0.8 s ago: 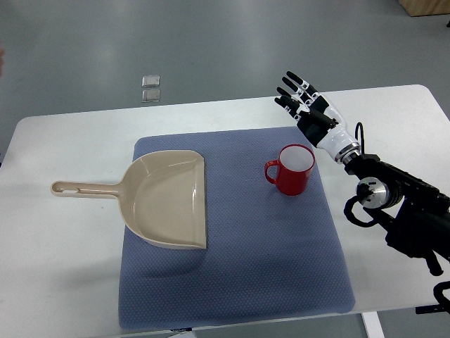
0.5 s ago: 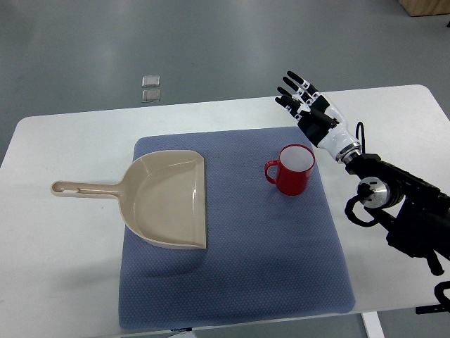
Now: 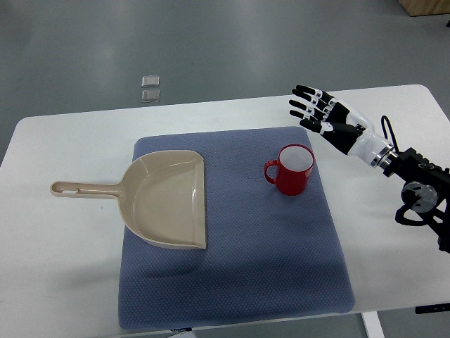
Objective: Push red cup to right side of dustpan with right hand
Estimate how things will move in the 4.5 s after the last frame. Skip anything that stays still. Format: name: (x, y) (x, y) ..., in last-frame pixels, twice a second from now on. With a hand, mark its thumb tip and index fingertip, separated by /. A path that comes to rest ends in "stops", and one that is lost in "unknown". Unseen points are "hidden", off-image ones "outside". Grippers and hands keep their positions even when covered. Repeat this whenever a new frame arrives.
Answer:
red cup: (292, 170) (292, 170) (292, 170) (292, 170) (291, 171) (278, 176) (264, 180) (252, 183) (241, 187) (229, 191)
right robot hand: (301, 123)/(292, 91) (301, 152)/(292, 116) (299, 171)/(290, 133) (293, 176)/(287, 138) (285, 182)/(281, 144) (266, 187)/(262, 149) (251, 188)/(247, 150) (240, 190)/(235, 150) (229, 191)/(224, 151) (219, 191)/(213, 151)

